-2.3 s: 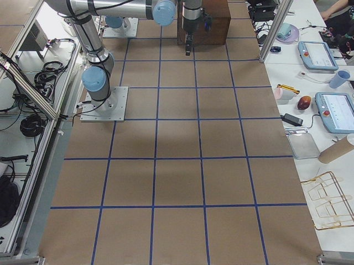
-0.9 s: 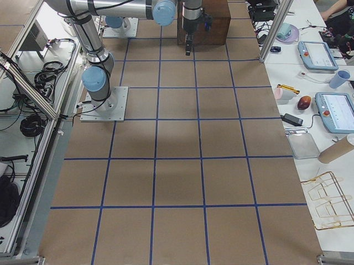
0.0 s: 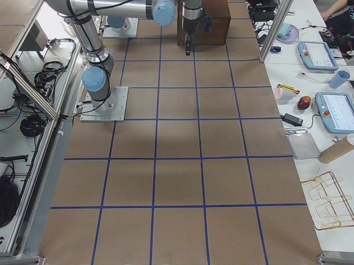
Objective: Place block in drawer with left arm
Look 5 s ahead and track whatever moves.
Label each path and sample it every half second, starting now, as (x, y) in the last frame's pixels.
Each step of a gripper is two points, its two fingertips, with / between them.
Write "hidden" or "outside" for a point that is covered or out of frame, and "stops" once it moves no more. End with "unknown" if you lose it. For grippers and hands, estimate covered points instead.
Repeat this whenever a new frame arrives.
robot's left gripper: outside outside outside outside outside outside (194, 1)/(195, 1) (194, 3)/(195, 3) stops

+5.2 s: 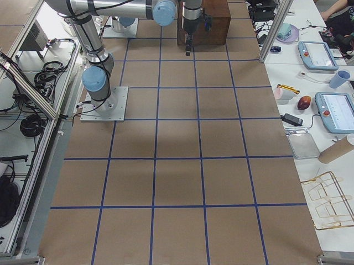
robot's left gripper: (194, 4)/(195, 4) (194, 3)/(195, 4) (194, 2)/(195, 2) (193, 0)/(194, 1) outside outside outside outside outside stops

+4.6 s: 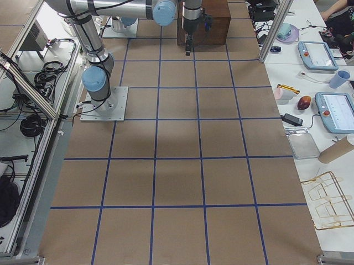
robot's left gripper: outside outside outside outside outside outside outside/(186, 0) outside outside outside outside

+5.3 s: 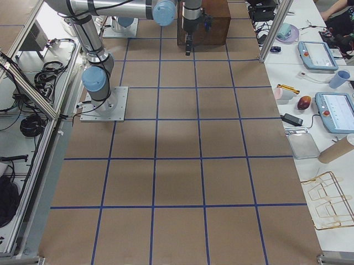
robot's left gripper: outside outside outside outside/(194, 1) outside/(194, 1) outside outside outside outside outside outside

